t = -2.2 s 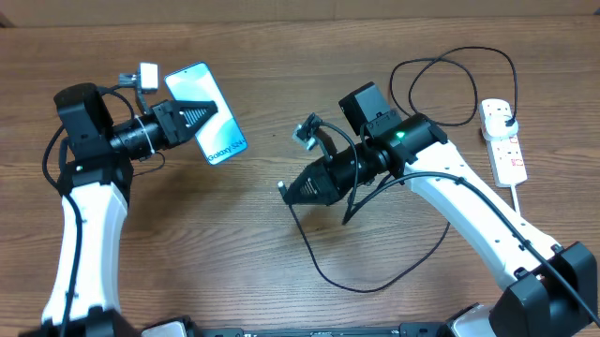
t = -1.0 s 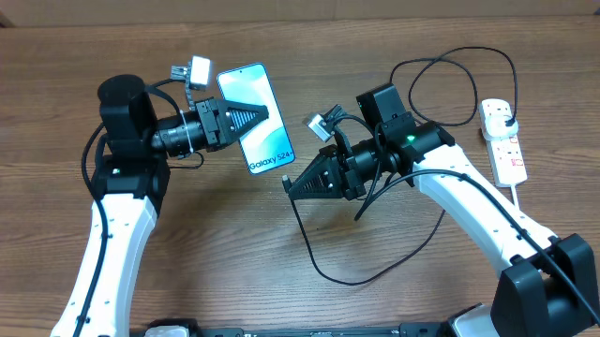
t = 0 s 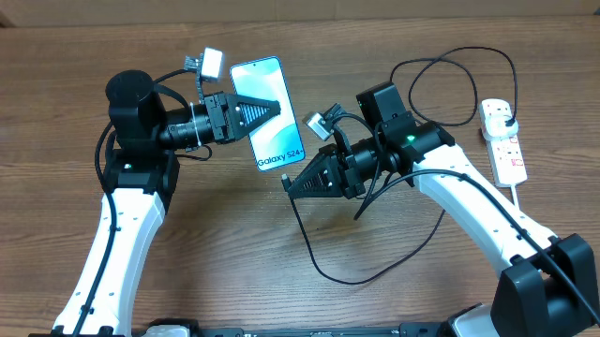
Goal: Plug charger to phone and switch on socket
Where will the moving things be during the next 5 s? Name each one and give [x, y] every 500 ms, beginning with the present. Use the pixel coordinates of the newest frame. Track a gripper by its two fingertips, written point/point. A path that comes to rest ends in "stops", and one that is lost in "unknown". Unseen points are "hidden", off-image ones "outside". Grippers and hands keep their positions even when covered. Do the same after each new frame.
Galaxy smartphone with blue screen: [267, 113] [268, 115] [269, 116] [269, 114] [268, 111] [268, 110] [268, 111] [269, 112] [269, 113] [279, 127] [286, 136]
robot's left gripper: [277, 108]/[277, 108] [278, 109]/[278, 109] [279, 110]/[279, 110] [279, 110]/[279, 109] [278, 106]/[278, 106] [279, 106]/[279, 106] [279, 107]/[279, 107] [281, 109]/[281, 109] [281, 111]/[282, 111] [296, 132]/[296, 132] [296, 132]/[296, 132]
robot's right gripper: [292, 193]/[292, 193] [290, 190]/[290, 190] [290, 188]/[290, 188] [292, 186]/[292, 186] [290, 179]/[290, 179] [289, 177]/[289, 177] [289, 176]/[289, 176] [289, 176]/[289, 176] [288, 176]/[288, 176] [289, 168]/[287, 162] [289, 169]/[288, 165]

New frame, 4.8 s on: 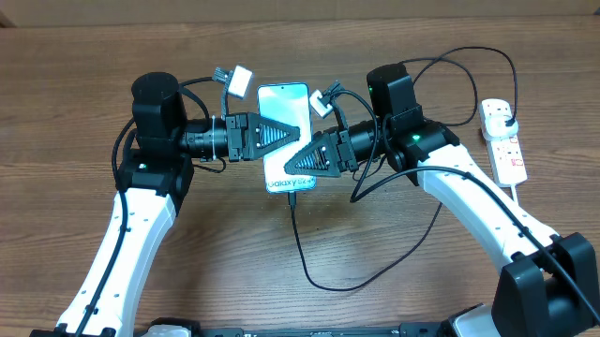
Galaxy smartphone with blue screen: [286, 138] [285, 135] [284, 132] [288, 137] [292, 141] [294, 143] [316, 140] [351, 134] [364, 146] [364, 163] [342, 169]
black charger cable: [432, 146] [432, 146] [432, 145] [434, 147] [435, 148] [436, 148] [439, 148] [444, 149] [448, 151] stops
robot's left gripper: [296, 133]/[296, 133] [296, 131]/[296, 131] [294, 128]/[297, 130] [285, 117]/[297, 123] [281, 117]/[297, 121] stops
robot's right gripper: [289, 169]/[287, 164] [288, 166]/[287, 163] [287, 163]/[287, 162] [290, 165]/[290, 165] [299, 170]/[299, 170] [301, 171]/[301, 170] [314, 157]/[314, 157] [355, 151]/[355, 151] [358, 166]/[358, 166] [359, 187]/[360, 187] [340, 188]/[342, 188]

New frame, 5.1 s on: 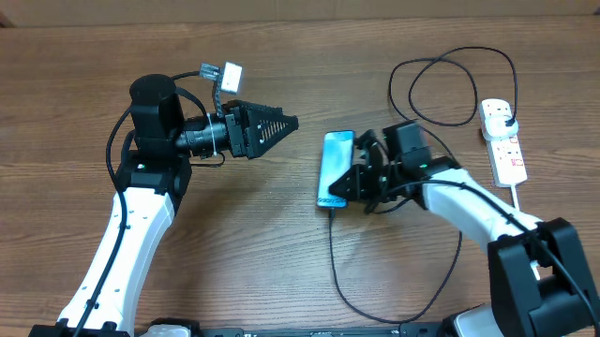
Galaxy smartphone with blue screen: [337, 169] [300, 184] stops
robot's right gripper: [332, 191]/[334, 191] [300, 206]/[301, 206] [301, 207]/[303, 207] [302, 206]/[307, 206] [300, 205]/[310, 205] [300, 205]/[312, 205] [295, 204]/[314, 204] [290, 203]/[315, 203] stops

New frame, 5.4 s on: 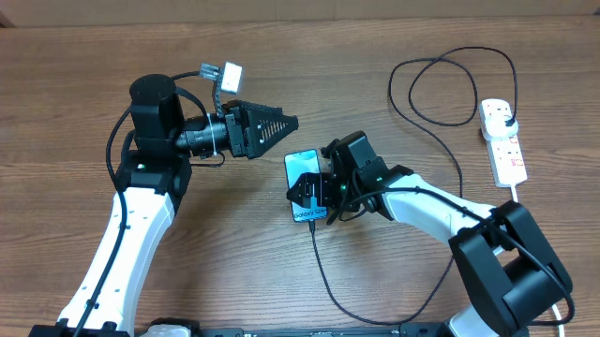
robot's right gripper: [293, 196]/[327, 199] [295, 195]/[331, 198] [347, 185]/[389, 193] [425, 159]/[470, 174] [475, 142]/[514, 170] [494, 135]/[528, 167] [515, 150]/[542, 186] [518, 143]/[543, 179] stops

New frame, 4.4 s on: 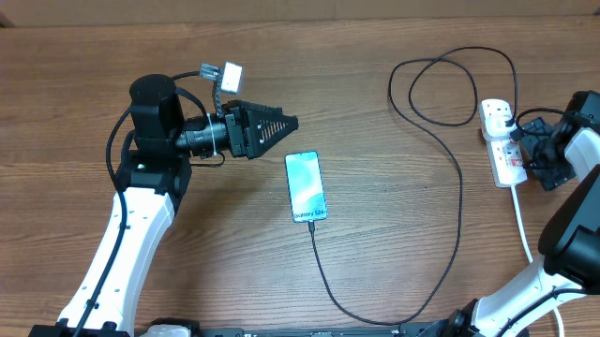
robot's right gripper: [517, 142]/[541, 177] [516, 143]/[539, 179] [515, 144]/[539, 180] [515, 145]/[538, 180] [513, 145]/[537, 180] [508, 145]/[532, 179] [503, 151]/[530, 185] [499, 151]/[529, 182] [495, 144]/[529, 171] stops

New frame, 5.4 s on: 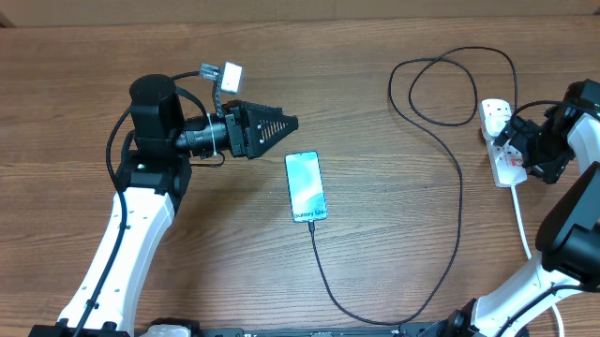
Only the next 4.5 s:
robot's left gripper: [281, 114]/[295, 123] [281, 114]/[295, 123] [281, 114]/[295, 123] [279, 113]/[296, 126] [262, 156]/[293, 188] [244, 179]/[280, 210] [221, 185]/[262, 209] [185, 195]/[232, 208] [153, 198]/[204, 198] [148, 199]/[200, 198]

